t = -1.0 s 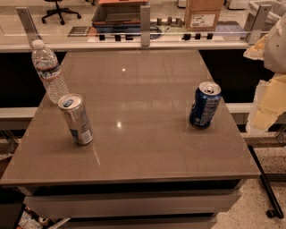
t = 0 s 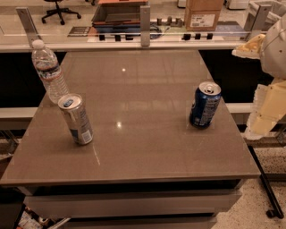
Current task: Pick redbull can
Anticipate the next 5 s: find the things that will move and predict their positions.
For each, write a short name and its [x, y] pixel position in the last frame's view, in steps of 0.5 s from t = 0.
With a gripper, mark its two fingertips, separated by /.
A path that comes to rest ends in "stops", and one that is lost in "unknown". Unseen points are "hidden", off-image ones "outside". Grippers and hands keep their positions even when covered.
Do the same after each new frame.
robot gripper: [249, 136]/[234, 53] [225, 136]/[217, 56] [200, 141]/[201, 64] [172, 148]/[182, 71] [147, 151]/[164, 76] [127, 150]/[149, 79] [114, 153]/[139, 83] [93, 154]/[121, 85] [84, 154]/[114, 86] [80, 155]/[112, 90] [76, 156]/[109, 94]

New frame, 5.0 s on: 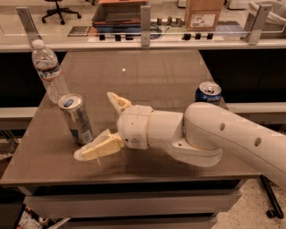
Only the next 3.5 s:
silver Red Bull can: [76, 119] [76, 119] [76, 119] [73, 123] [71, 124] [69, 124] [67, 117] [61, 99]
robot gripper: [76, 156]/[109, 94] [65, 153]/[97, 93] [55, 148]/[83, 98] [55, 135]/[73, 109] [56, 131]/[68, 112] [54, 131]/[66, 112] [52, 124]/[64, 104] [46, 107]/[58, 85]

